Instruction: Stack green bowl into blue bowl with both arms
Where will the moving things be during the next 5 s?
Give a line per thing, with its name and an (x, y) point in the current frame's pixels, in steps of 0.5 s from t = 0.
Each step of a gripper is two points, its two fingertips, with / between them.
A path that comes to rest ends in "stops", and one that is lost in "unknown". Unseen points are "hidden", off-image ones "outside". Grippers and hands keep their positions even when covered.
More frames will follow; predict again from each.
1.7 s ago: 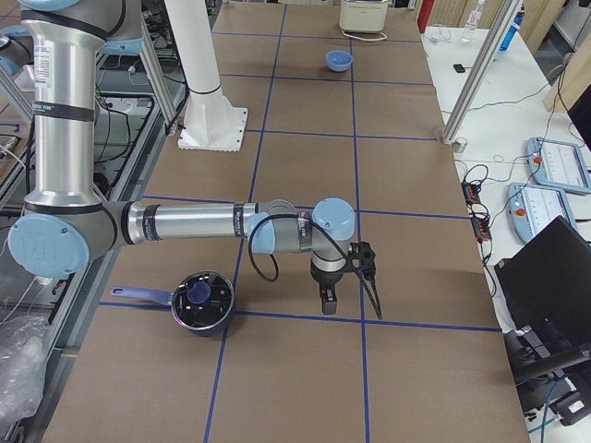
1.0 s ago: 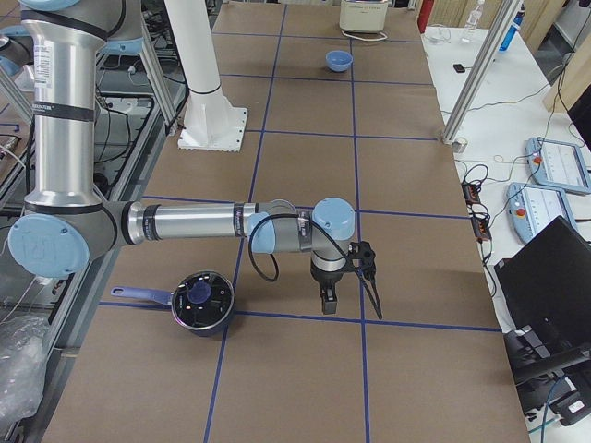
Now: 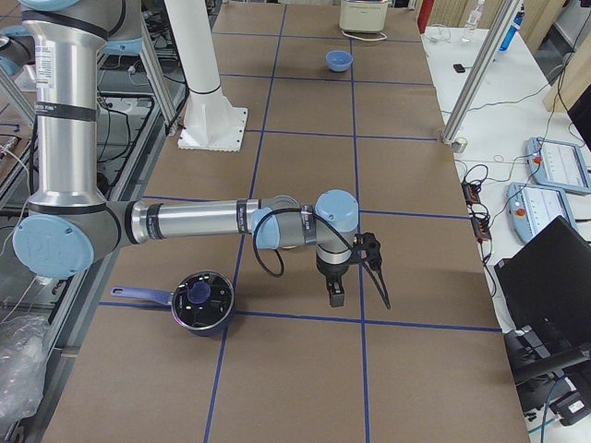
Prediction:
robot's left gripper: outside outside outside outside outside outside outside (350, 12)/(346, 19) (350, 37)/(346, 44) (345, 47)/(342, 54) (343, 53)/(342, 54)
robot's right gripper: (328, 271)/(334, 302) (336, 257)/(344, 287) (336, 255)/(344, 286) (336, 256)/(343, 287) (335, 257)/(343, 287) (335, 256)/(342, 286) (338, 252)/(345, 282) (345, 237)/(352, 266) (348, 230)/(354, 258) stops

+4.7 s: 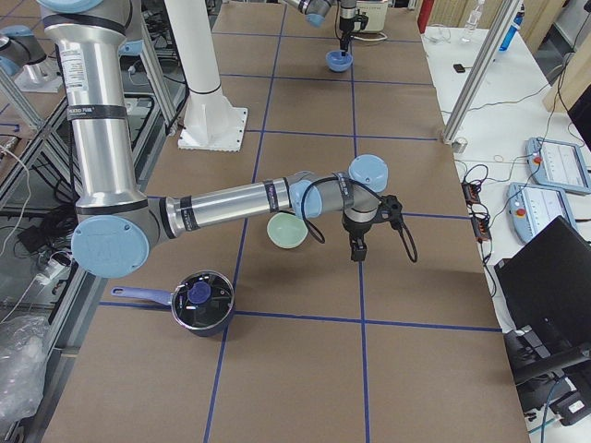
blue bowl: (339, 61) (343, 67) (348, 72) (342, 88) (324, 114) (318, 122) (315, 124) stops
robot's left gripper: (344, 51)/(342, 55) (343, 53)/(343, 53) (349, 54)/(349, 55) (339, 83)/(339, 84) (320, 108)/(320, 108) (313, 115)/(313, 115) (314, 111)/(314, 117) (330, 82)/(329, 92) (345, 35)/(342, 44) outside/(338, 6) outside
robot's right gripper: (348, 230)/(354, 258) (349, 230)/(354, 257) (349, 230)/(355, 257) (349, 229)/(355, 256) (349, 229)/(355, 257) (349, 229)/(355, 257) (349, 229)/(355, 256) (350, 223)/(356, 250) (343, 204)/(350, 229) (330, 196)/(336, 221) (307, 218)/(314, 241)

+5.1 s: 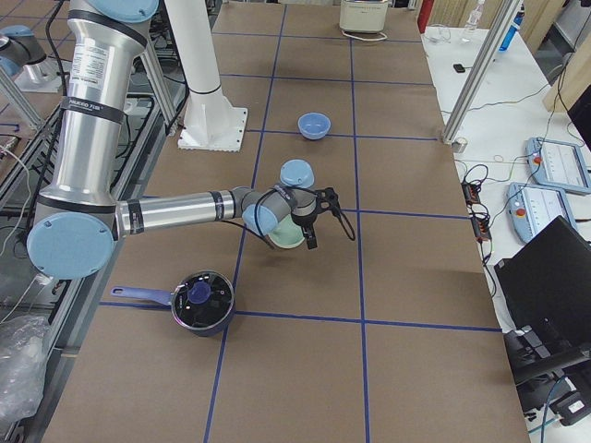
green bowl: (287, 230) (288, 229) (290, 227) (298, 214) (327, 171) (328, 145) (319, 124) (314, 115) (314, 119) stops
robot's right gripper: (304, 224)/(311, 247) (295, 234)/(302, 254) (295, 241)/(297, 247) (300, 232)/(300, 233) (329, 189)/(329, 190) (335, 136)/(335, 137) (318, 120)/(318, 120) (311, 129)/(311, 130) (312, 131)/(312, 132) stops

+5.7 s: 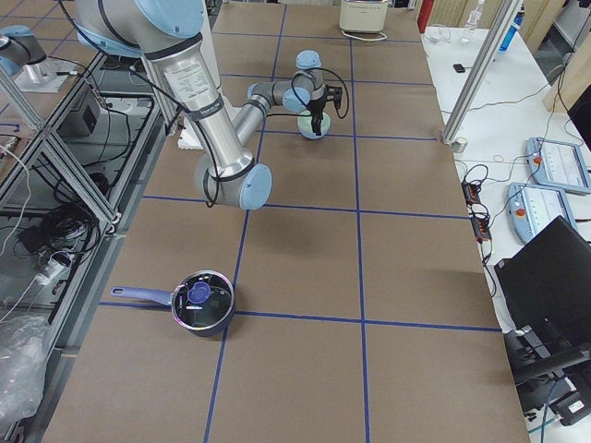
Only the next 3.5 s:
robot's right gripper: (321, 121)/(319, 135) (353, 130)/(354, 148) (385, 172)/(390, 193) (378, 231)/(387, 258) (345, 282)/(350, 313) (333, 294)/(337, 326) stops

